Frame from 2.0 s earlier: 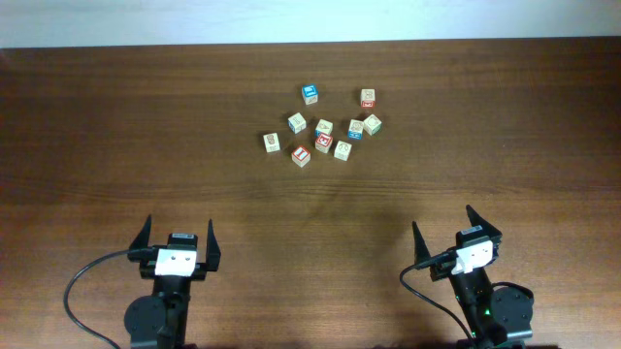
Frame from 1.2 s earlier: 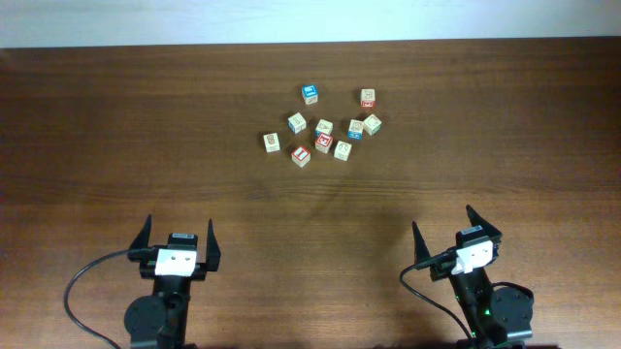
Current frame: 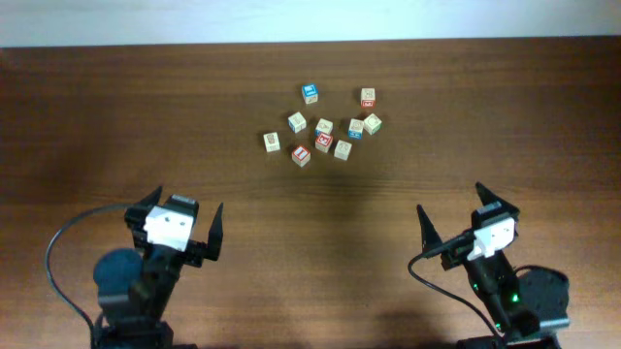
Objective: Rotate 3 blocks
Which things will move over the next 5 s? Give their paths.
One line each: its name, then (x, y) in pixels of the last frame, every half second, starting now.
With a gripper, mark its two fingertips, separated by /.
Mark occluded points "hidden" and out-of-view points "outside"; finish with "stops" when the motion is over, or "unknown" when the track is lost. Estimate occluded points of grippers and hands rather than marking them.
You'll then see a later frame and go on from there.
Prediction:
cream picture block: (343, 150) (343, 150) (343, 150) (343, 150) (348, 165) (353, 179) (356, 188) stops
red patterned block: (323, 142) (323, 142) (323, 142) (323, 142) (323, 142) (323, 142) (325, 149) (329, 165) (333, 178) (337, 188) (336, 188)
robot's left gripper: (162, 191)/(218, 206) (175, 146)/(222, 159) (142, 161)/(194, 150) stops
robot's right gripper: (422, 211)/(474, 190) (391, 174)/(431, 153) (336, 112)/(377, 122) (336, 135)/(355, 142) (338, 155)/(349, 156) (324, 150)/(350, 148) (318, 135)/(333, 138) (322, 170)/(339, 170) (321, 165)/(333, 162) (324, 181)/(342, 181) (289, 144)/(313, 151)

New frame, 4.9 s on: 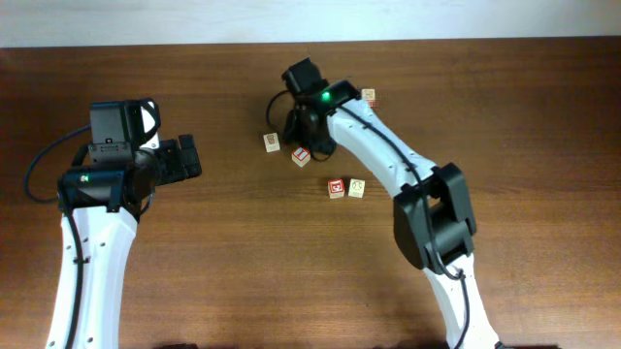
red patterned block: (336, 188) (337, 188) (339, 188) (340, 188) (340, 188) hidden hidden hidden hidden (348, 187) (348, 187)
red letter I block: (301, 156) (307, 171) (314, 186) (316, 192) (316, 192) hidden hidden hidden hidden (334, 185) (333, 185)
robot's left gripper: (140, 162)/(192, 151) (140, 162)/(191, 151) (140, 162)/(191, 150) (144, 163)/(195, 152) (165, 163)/(185, 156) (190, 152)/(204, 148) (184, 155)/(206, 148) (157, 162)/(180, 153) (157, 162)/(180, 153) (169, 163)/(191, 155) (204, 165)/(227, 160)
robot's right gripper: (290, 137)/(315, 143) (302, 165)/(315, 166) (298, 174)/(321, 171) (369, 170)/(425, 163) (357, 192)/(362, 193) (309, 205)/(309, 205) (302, 175)/(302, 175) (306, 171)/(306, 171) (321, 179)/(321, 179) (383, 150)/(394, 152) (374, 183)/(374, 183)

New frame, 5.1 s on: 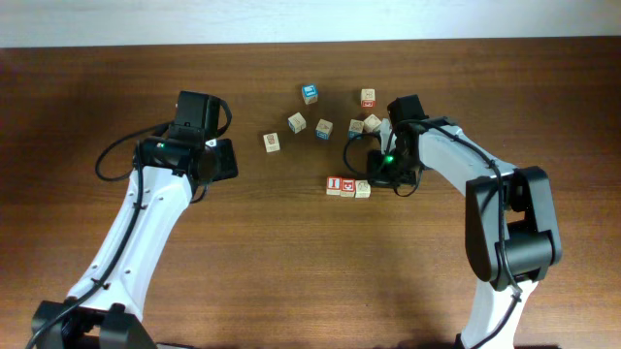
cream picture block: (362, 189) (344, 191) hidden (340, 184) (339, 185) (339, 186) (337, 187) (333, 189) (327, 189) hidden hidden
red patterned block: (347, 187) (330, 192) (326, 191) (325, 188) (325, 188) (325, 189) (323, 189) (318, 189) (313, 189) hidden hidden
red letter I block: (333, 185) (316, 192) (312, 194) (312, 194) (311, 194) (311, 193) (310, 192) (304, 189) (298, 189) stops
robot's left gripper: (204, 165)/(228, 160) (206, 165)/(230, 160) (197, 165)/(225, 158) (201, 167)/(229, 161) (182, 175)/(204, 166) (272, 199)/(272, 199) (302, 198)/(302, 198) (275, 197)/(283, 195) (249, 191)/(257, 189) (248, 190)/(252, 189) (248, 191)/(251, 190)
robot's right gripper: (369, 181)/(369, 181) (350, 188)/(356, 189) (337, 206)/(346, 204) (342, 193)/(350, 191) (328, 167)/(334, 165) (348, 177)/(351, 177) (345, 188)/(347, 188) (340, 191)/(341, 191) (350, 198)/(359, 198) (325, 209)/(330, 208) (329, 215)/(333, 215)

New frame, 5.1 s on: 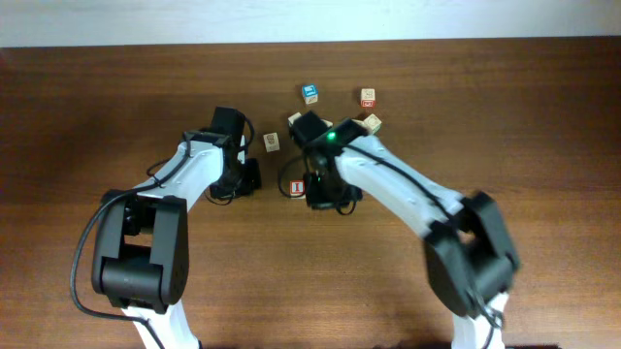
robot's left gripper: (247, 191)/(250, 190) (239, 169)/(249, 168) (258, 169)/(258, 169) (258, 167)/(258, 167) (258, 167)/(258, 167) (285, 182)/(285, 182) (284, 185)/(284, 185) (285, 185)/(285, 185) (289, 186)/(289, 186) stops
robot's right gripper: (327, 208)/(332, 207) (367, 167)/(371, 167) (356, 184)/(356, 184) (335, 188)/(336, 188) (332, 189)/(332, 189) (349, 186)/(349, 186) (345, 185)/(345, 185) (345, 184)/(345, 184) (345, 184)/(345, 184) (344, 185)/(344, 185) (335, 189)/(335, 189)

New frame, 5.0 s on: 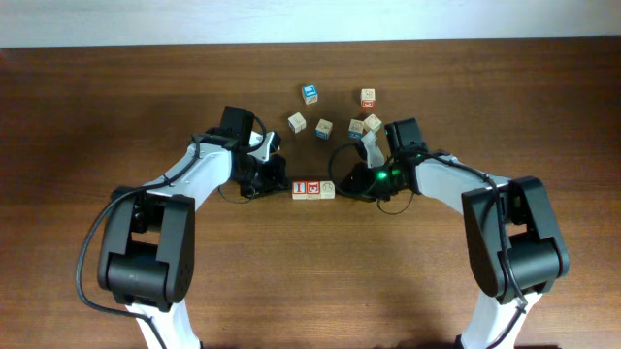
cream picture block: (327, 189) (328, 189) (326, 189) (323, 189) (318, 189) (312, 189) (297, 180) stops
red patterned block: (313, 189) (314, 189) (313, 189) (309, 189) (304, 189) (299, 189) (288, 187) (293, 188) stops
red letter I block: (299, 189) (299, 190) (298, 189) (295, 189) (290, 188) (285, 188) (283, 191) (295, 193) stops
robot's left gripper: (292, 186)/(292, 186) (292, 186)/(292, 186) (292, 186)/(292, 186) (289, 186)/(289, 186) (285, 185)/(285, 185) (281, 185)/(281, 185) (279, 189)/(279, 189) (288, 190)/(288, 190) (276, 187)/(276, 187) (191, 152)/(244, 144) (192, 150)/(245, 140)
robot's right gripper: (335, 190)/(336, 190) (336, 190)/(336, 191) (334, 190)/(334, 190) (330, 191)/(330, 191) (325, 190)/(325, 190) (321, 190)/(321, 190) (295, 180)/(296, 180) (295, 179)/(296, 179) (301, 174)/(303, 174) (403, 210)/(447, 201) (453, 217)/(513, 204)

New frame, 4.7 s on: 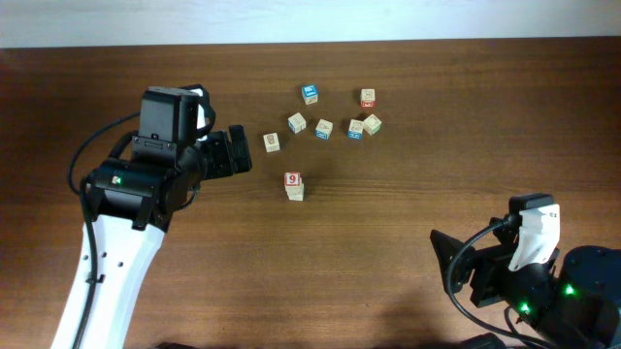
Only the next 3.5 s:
robot's left gripper: (192, 151)/(245, 141) (192, 151)/(245, 141) (192, 151)/(245, 141) (145, 148)/(206, 156) (162, 213)/(215, 223) stops
robot's right gripper: (439, 246)/(491, 232) (432, 219)/(486, 203) (420, 222)/(469, 210) stops

